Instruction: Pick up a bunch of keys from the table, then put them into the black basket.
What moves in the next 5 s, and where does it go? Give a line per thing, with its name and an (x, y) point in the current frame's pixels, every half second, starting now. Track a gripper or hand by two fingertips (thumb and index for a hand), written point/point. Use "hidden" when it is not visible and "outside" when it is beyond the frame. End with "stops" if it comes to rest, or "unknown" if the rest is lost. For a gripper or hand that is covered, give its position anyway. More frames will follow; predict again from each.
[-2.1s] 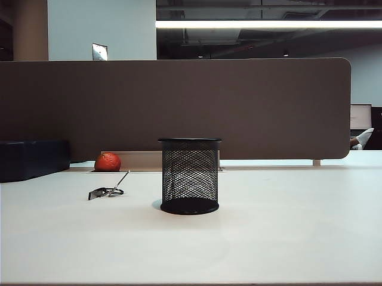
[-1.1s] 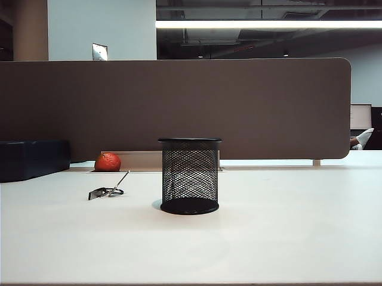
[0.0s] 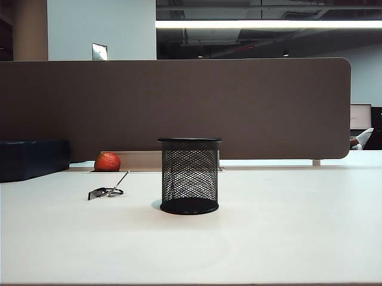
robot's left gripper: outside outside (14, 24)/outside (60, 96)/(84, 78) (74, 140)/(101, 131) (92, 152)/(117, 143) (98, 182)/(123, 174) (102, 191)/(127, 185) (99, 193)/(126, 190) (101, 196)/(128, 195) (104, 200)/(107, 200)

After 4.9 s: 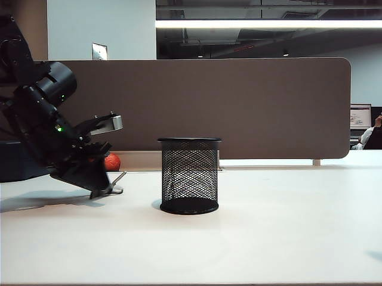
bunch of keys: (109, 188) (112, 189) (116, 165) (129, 114) (157, 82) (178, 103) (187, 122) (186, 188) (182, 194) stops
robot's left gripper: (101, 200)/(112, 200) (106, 200)/(108, 200) (112, 183)/(113, 182) (126, 119)/(127, 118) (153, 86)/(154, 85) (183, 104)/(185, 103) (184, 119)/(185, 118) (182, 121)/(189, 116) (183, 103)/(183, 103) (116, 37)/(116, 37) outside

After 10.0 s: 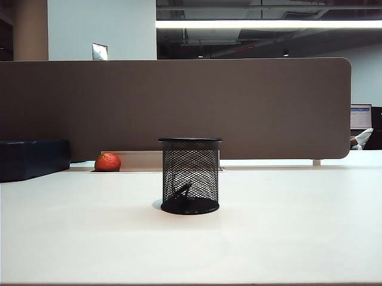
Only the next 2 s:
bunch of keys: (181, 195) (181, 195) (164, 184) (115, 154) (67, 123)
black mesh basket: (190, 176) (190, 176) (191, 176) (196, 176) (200, 177)
human hand: outside (178, 110)/(181, 136) (170, 144)/(171, 170) (110, 125)/(119, 141) (50, 106)/(66, 111)

